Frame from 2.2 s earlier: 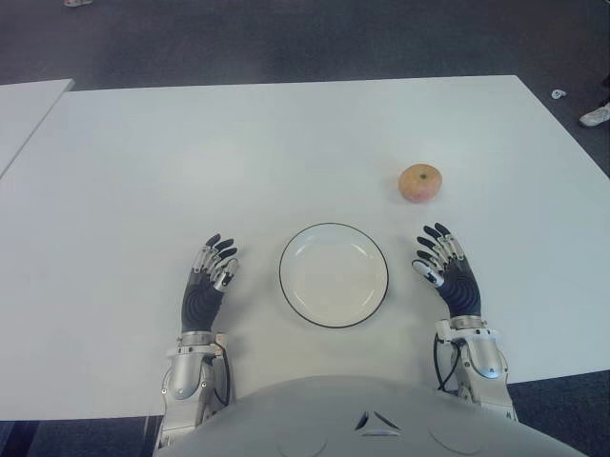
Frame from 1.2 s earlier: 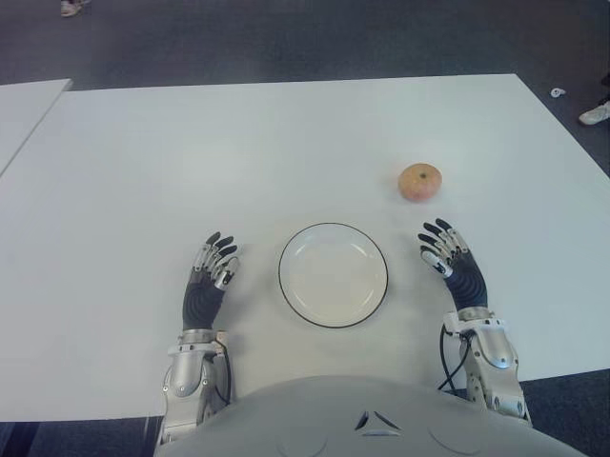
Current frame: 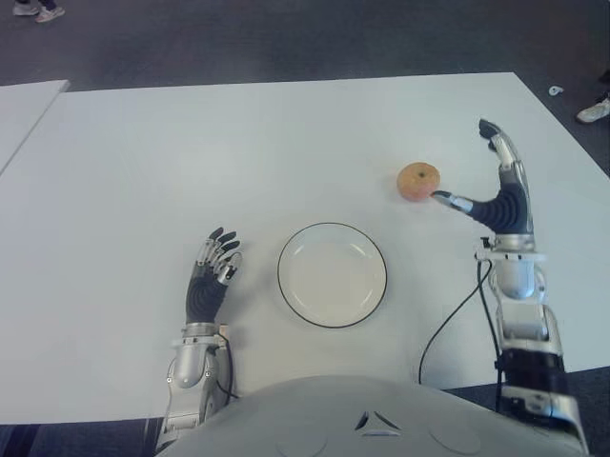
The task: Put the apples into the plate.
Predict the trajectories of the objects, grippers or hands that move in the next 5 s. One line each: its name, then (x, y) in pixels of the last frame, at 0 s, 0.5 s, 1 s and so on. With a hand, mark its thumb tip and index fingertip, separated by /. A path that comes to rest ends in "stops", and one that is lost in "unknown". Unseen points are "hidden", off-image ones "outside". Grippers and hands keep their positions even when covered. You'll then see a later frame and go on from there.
right robot hand: (432, 194)/(480, 121) (414, 160)/(447, 81) (402, 158)/(420, 94) (396, 145)/(412, 94) (394, 150)/(411, 109) (394, 151)/(412, 111) (393, 160)/(411, 121) (394, 171)/(411, 134) (393, 179)/(410, 142) (391, 187)/(408, 151) (390, 191)/(408, 154)

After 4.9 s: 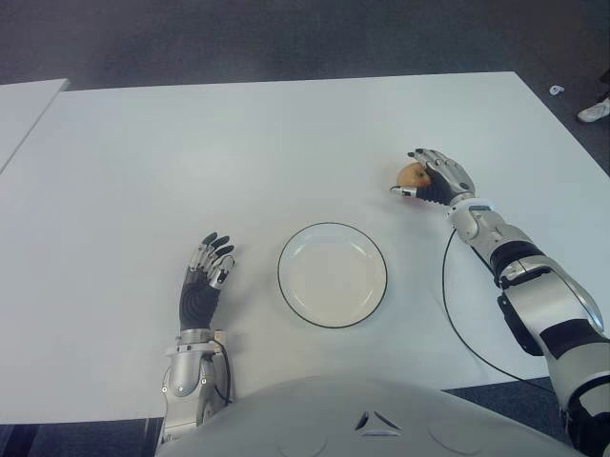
red-yellow apple: (419, 182) (419, 182) (417, 183) (415, 182) (415, 181) (415, 181) (419, 173) (417, 155) (402, 162) (374, 184) (347, 209)
left robot hand: (232, 257)/(215, 233) (236, 257)/(222, 234) (239, 259)/(226, 236) (239, 260)/(226, 237) (238, 261)/(226, 238) (237, 261)/(226, 237) (236, 258)/(224, 234) (237, 255)/(225, 231) stops
right robot hand: (390, 190)/(408, 154) (390, 195)/(409, 158) (391, 201)/(410, 165) (387, 199)/(408, 164) (386, 197)/(408, 163) (386, 196)/(408, 163) (391, 191)/(410, 156) (391, 177)/(408, 135) (378, 187)/(391, 141) (354, 214)/(359, 162) (333, 242)/(330, 188)

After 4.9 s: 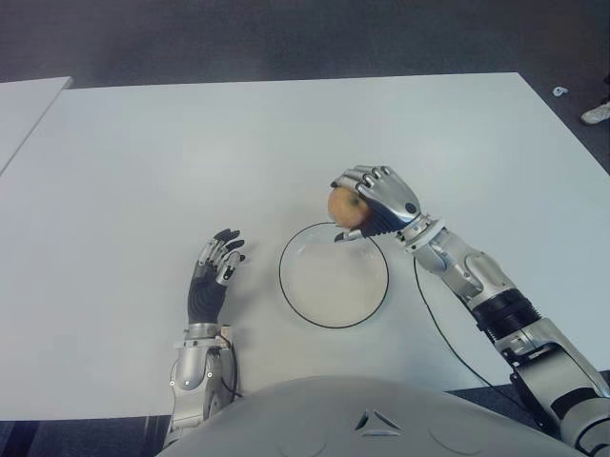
red-yellow apple: (349, 207) (336, 227) (329, 245) (333, 256) (334, 260) (334, 262) (323, 247) (317, 231) (319, 235) (321, 248) (325, 265)
white plate with dark rim: (333, 275) (333, 275) (333, 275) (333, 275) (333, 275) (333, 275) (321, 259) (311, 242) (309, 245) (308, 260) (310, 275)
right robot hand: (335, 240)/(332, 186) (325, 263)/(315, 205) (321, 285)/(306, 224) (326, 296)/(309, 235) (327, 301)/(310, 239) (326, 301)/(311, 241) (315, 282)/(304, 228) (305, 263)/(300, 210) (306, 267)/(301, 214) (309, 282)/(301, 228) (318, 293)/(305, 235)

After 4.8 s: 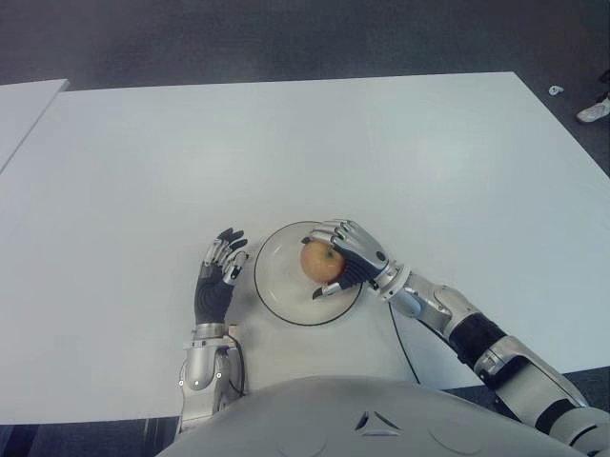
red-yellow apple: (323, 261) (329, 270) stops
left robot hand: (245, 252)/(232, 228) (247, 248)/(232, 223) (248, 243)/(232, 219) (248, 242)/(231, 217) (248, 241)/(231, 216) (248, 240)/(231, 216) (246, 241)/(230, 217) (242, 241)/(227, 218) (239, 242)/(225, 220) stops
right robot hand: (313, 296)/(302, 241) (325, 289)/(310, 225) (339, 278)/(318, 207) (355, 259)/(327, 185) (363, 251)/(332, 175) (385, 220)/(364, 162) (406, 218)/(399, 179) (412, 226)/(409, 194) (409, 224)/(406, 194) (406, 223)/(403, 193) (404, 222)/(403, 193)

